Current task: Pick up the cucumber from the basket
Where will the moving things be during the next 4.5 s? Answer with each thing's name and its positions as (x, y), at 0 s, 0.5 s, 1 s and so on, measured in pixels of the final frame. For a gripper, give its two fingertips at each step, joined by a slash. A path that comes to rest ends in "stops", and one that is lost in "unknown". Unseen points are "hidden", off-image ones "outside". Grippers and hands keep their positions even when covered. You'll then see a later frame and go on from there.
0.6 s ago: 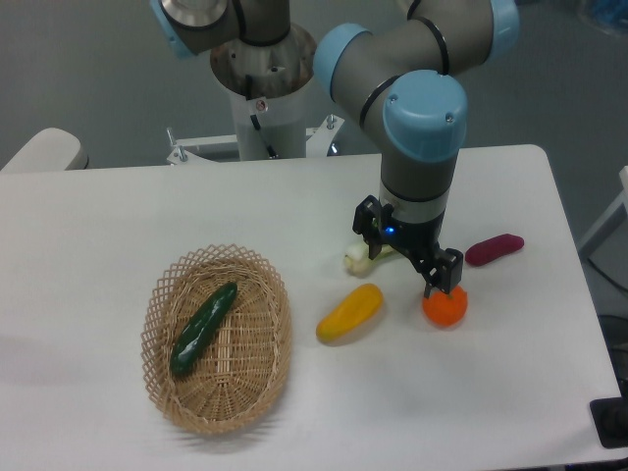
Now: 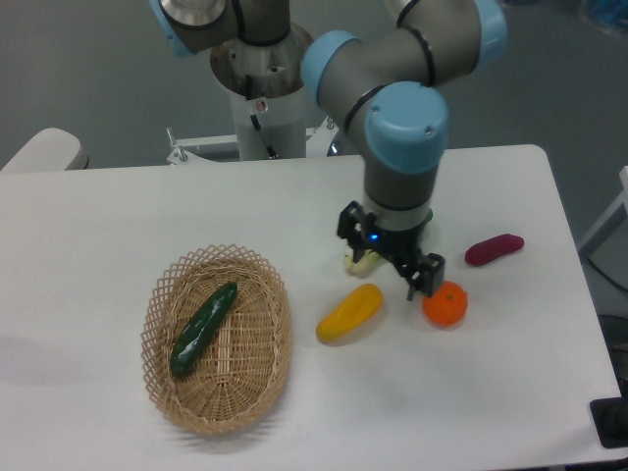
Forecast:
dark green cucumber: (203, 329) (203, 329) (203, 329) (204, 329) (205, 330) (207, 331) (231, 327) (282, 317) (334, 307) (362, 301)
black two-finger gripper: (357, 262)/(414, 298) (287, 285)/(343, 315) (216, 309)/(273, 331) (180, 322)/(232, 340) (186, 324)/(227, 338) (193, 325)/(222, 336) (219, 321)/(243, 330) (271, 311)/(295, 321) (323, 300)/(348, 311) (352, 294)/(377, 306)

